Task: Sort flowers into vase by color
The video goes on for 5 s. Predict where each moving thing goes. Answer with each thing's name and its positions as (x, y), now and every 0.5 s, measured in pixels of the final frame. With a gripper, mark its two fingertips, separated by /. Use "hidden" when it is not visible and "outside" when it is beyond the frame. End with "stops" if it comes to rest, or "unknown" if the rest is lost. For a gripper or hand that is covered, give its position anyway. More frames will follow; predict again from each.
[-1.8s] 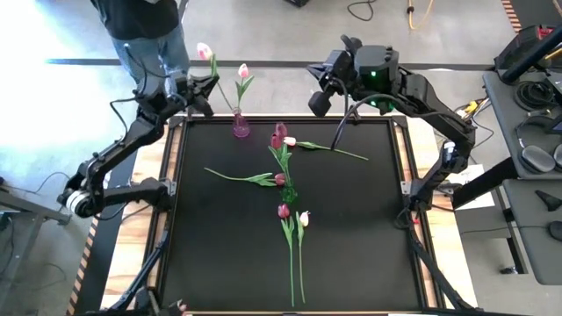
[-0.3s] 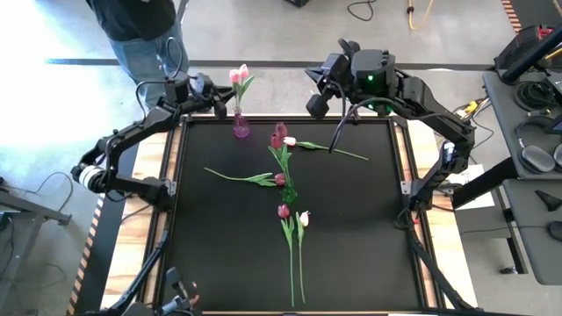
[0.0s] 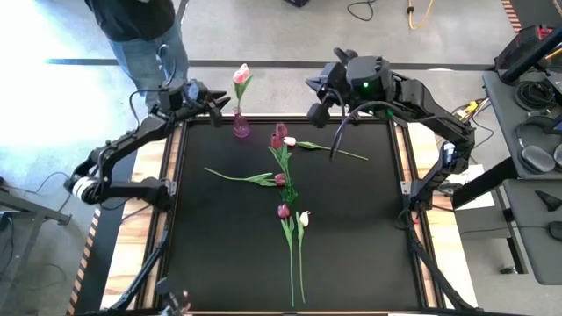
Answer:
dark red tulip: (251, 178) (251, 178) (251, 178) (251, 178) (251, 178) (250, 178) (251, 154) (248, 114) (249, 90) stops
robot's left gripper: (226, 95)/(230, 99) (212, 116)/(216, 120) (223, 148)/(224, 151) (235, 169)/(236, 177) (243, 176)/(243, 184) (241, 182)/(241, 183) (243, 160)/(243, 160) (236, 121)/(236, 121) (244, 112)/(244, 112) (250, 117)/(250, 117) (250, 117)/(250, 117)
robot's right gripper: (308, 84)/(308, 84) (316, 118)/(316, 118) (321, 137)/(321, 137) (323, 136)/(323, 136) (323, 136)/(323, 136) (323, 135)/(323, 135) (322, 131)/(322, 131) (307, 116)/(307, 115) (279, 114)/(282, 108) (252, 102)/(257, 96) (246, 102)/(250, 97)

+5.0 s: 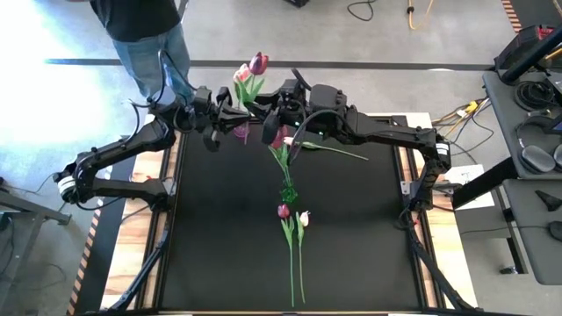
dark red tulip: (251, 93) (256, 88) (310, 68) (312, 101) (301, 133) (299, 144) (294, 154) (297, 163) (304, 178) (304, 184) (305, 187)
robot's left gripper: (250, 117)/(250, 117) (251, 116)/(250, 119) (251, 114)/(250, 121) (250, 110)/(249, 117) (248, 106)/(247, 112) (248, 107)/(247, 113) (243, 102)/(243, 108) (229, 109)/(229, 116) (219, 118)/(218, 125) stops
robot's right gripper: (246, 102)/(250, 97) (252, 92)/(252, 92) (305, 79)/(305, 79) (304, 110)/(305, 109) (296, 140)/(296, 139) (294, 147)/(294, 147) (289, 158)/(291, 156) (294, 164)/(300, 157) (305, 178)/(312, 171) (301, 203)/(308, 197) (315, 195)/(323, 187)

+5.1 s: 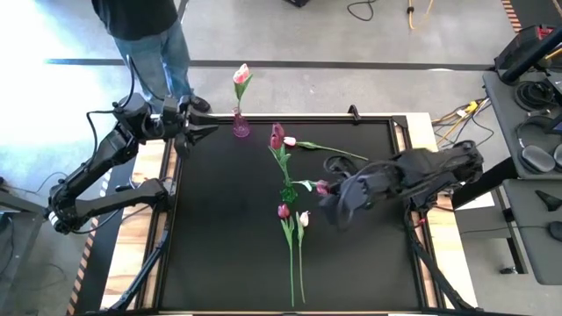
pink-white tulip: (301, 250) (301, 250) (301, 250) (301, 250) (311, 246) (331, 238) (333, 188) (331, 129) (319, 80) (268, 76) (250, 73)
robot's left gripper: (218, 120)/(218, 127) (218, 122)/(218, 129) (224, 126)/(223, 131) (223, 126)/(223, 132) (223, 127)/(222, 133) (222, 127)/(221, 133) (221, 123)/(220, 129) (225, 114)/(224, 120) (237, 103)/(235, 108) (240, 90)/(238, 97) (252, 81)/(251, 89)
robot's right gripper: (323, 199)/(330, 191) (338, 241)/(342, 237) (317, 243)/(318, 242) (297, 237)/(305, 234) (299, 233)/(303, 232) (320, 221)/(320, 221) (346, 181)/(347, 181) (356, 114)/(356, 114) (310, 86)/(310, 85) (261, 82)/(261, 82) (247, 77)/(247, 76)

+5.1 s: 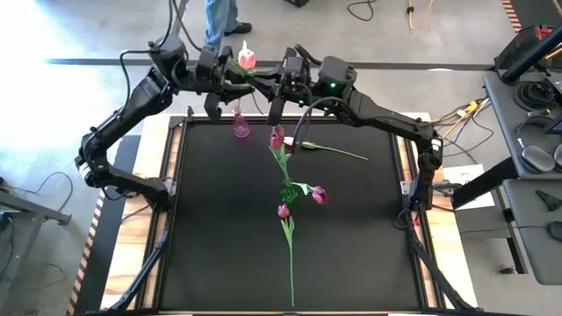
pink-white tulip: (249, 73) (249, 71) (216, 57) (214, 61) (225, 66) (229, 71) (232, 89) (232, 95) stops
robot's left gripper: (254, 82)/(253, 89) (253, 85)/(252, 85) (223, 67)/(223, 67) (220, 69)/(220, 69) (230, 70)/(230, 70) (233, 76)/(233, 77) (230, 82)/(234, 87) (224, 89)/(229, 96) (215, 106)/(220, 114) (206, 115)/(211, 122) (207, 117)/(211, 124)
robot's right gripper: (247, 77)/(247, 76) (248, 82)/(249, 78) (280, 73)/(285, 64) (286, 68)/(287, 68) (285, 71)/(285, 70) (285, 71)/(285, 70) (287, 71)/(288, 71) (289, 74)/(289, 74) (314, 104)/(314, 103) (334, 208)/(335, 208) (305, 252)/(307, 251)

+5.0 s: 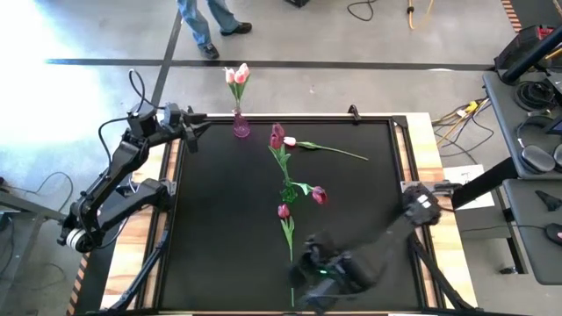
dark red tulip: (289, 248) (289, 248) (289, 248) (289, 248) (280, 248) (260, 218) (264, 180) (286, 149) (303, 127) (296, 139) (291, 146)
robot's right gripper: (305, 252)/(307, 251) (280, 251)/(283, 249) (283, 242)/(292, 239) (286, 238)/(293, 236) (285, 239)/(286, 239) (262, 217)/(262, 217) (254, 155)/(254, 154) (304, 118)/(304, 118) (301, 124)/(301, 124) (294, 134)/(294, 134) (288, 140)/(289, 139)

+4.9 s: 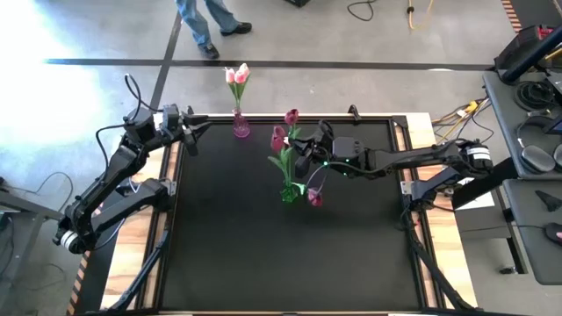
dark red tulip: (292, 147) (289, 145) (292, 131) (302, 150) (305, 153) (305, 153) (306, 150) (312, 134) (318, 118) (321, 113) (305, 122)
dark red tulip: (281, 162) (281, 162) (281, 162) (281, 162) (281, 162) (281, 162) (283, 164) (292, 169) (301, 175) (306, 177) (306, 177)
robot's right gripper: (288, 139)/(288, 139) (286, 141)/(290, 136) (292, 141)/(297, 134) (297, 137)/(301, 132) (315, 152)/(319, 150) (306, 157)/(311, 157) (302, 158)/(311, 157) (306, 156)/(306, 156) (312, 126)/(312, 126) (318, 124)/(318, 124) (296, 135)/(296, 134)

